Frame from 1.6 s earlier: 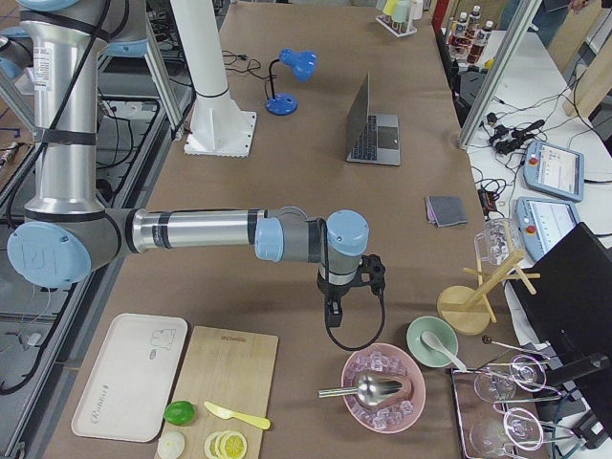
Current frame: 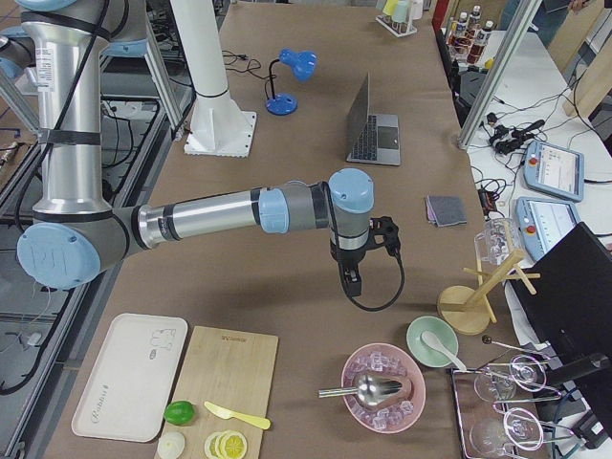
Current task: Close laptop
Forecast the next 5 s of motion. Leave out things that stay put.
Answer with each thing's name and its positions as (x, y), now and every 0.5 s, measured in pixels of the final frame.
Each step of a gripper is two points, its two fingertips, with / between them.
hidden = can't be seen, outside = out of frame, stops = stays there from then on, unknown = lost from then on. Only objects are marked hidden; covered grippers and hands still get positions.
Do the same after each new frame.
robot's left gripper: outside outside outside outside/(367, 3) (369, 13)/(365, 16) (358, 35)/(358, 35) (348, 58)/(348, 58) (346, 74)/(346, 74) (348, 79)/(348, 79) (350, 83)/(350, 83) (352, 87)/(352, 87)
robot's right gripper: (343, 262)/(351, 293) (357, 248)/(367, 278) (360, 218)/(369, 248) (354, 182)/(359, 208) (349, 160)/(350, 165) (337, 136)/(337, 136) (326, 122)/(326, 122) (326, 118)/(326, 118) (329, 115)/(329, 115) (343, 118)/(343, 118) (357, 120)/(357, 120)

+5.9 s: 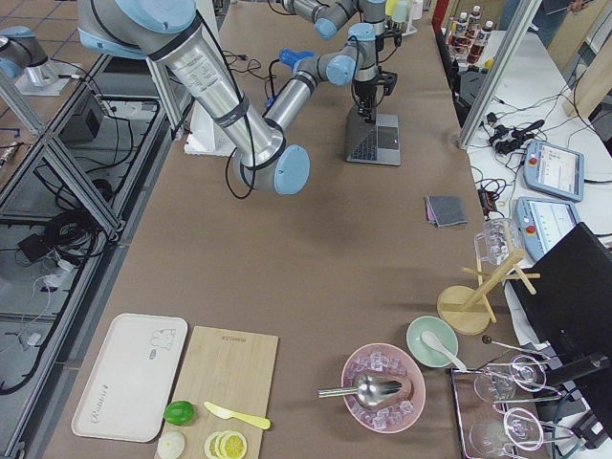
robot's left gripper: (371, 84)/(371, 84) (380, 86)/(380, 86) (386, 92)/(386, 92) (393, 98)/(393, 98) (395, 107)/(395, 107) (392, 112)/(392, 112) (392, 113)/(392, 113) (393, 106)/(393, 106) (384, 62)/(383, 69) (376, 3)/(370, 14) outside
robot's right gripper: (367, 122)/(367, 122) (376, 125)/(376, 125) (385, 130)/(385, 130) (393, 138)/(393, 138) (395, 146)/(395, 146) (395, 151)/(395, 151) (395, 150)/(395, 150) (402, 138)/(402, 138) (392, 135)/(390, 149) (356, 195)/(358, 220) (309, 270)/(311, 303)

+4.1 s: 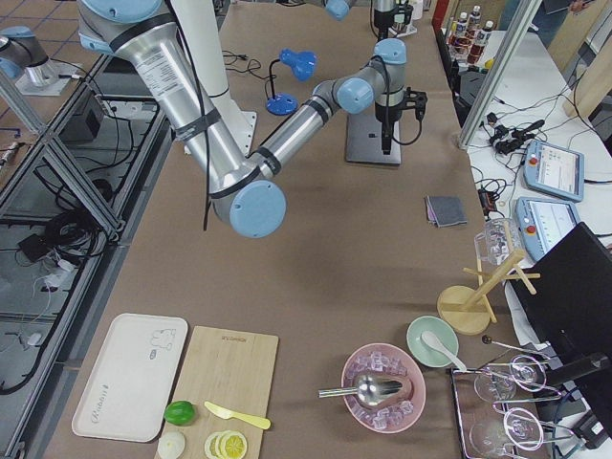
robot's left gripper: (382, 47)/(379, 57) outside/(368, 6) outside outside stops
robot's right gripper: (385, 142)/(384, 159) (347, 213)/(350, 239) (298, 283)/(300, 317) (286, 307)/(284, 342) (290, 305)/(290, 341) (292, 305)/(293, 340) (290, 306)/(291, 341) stops

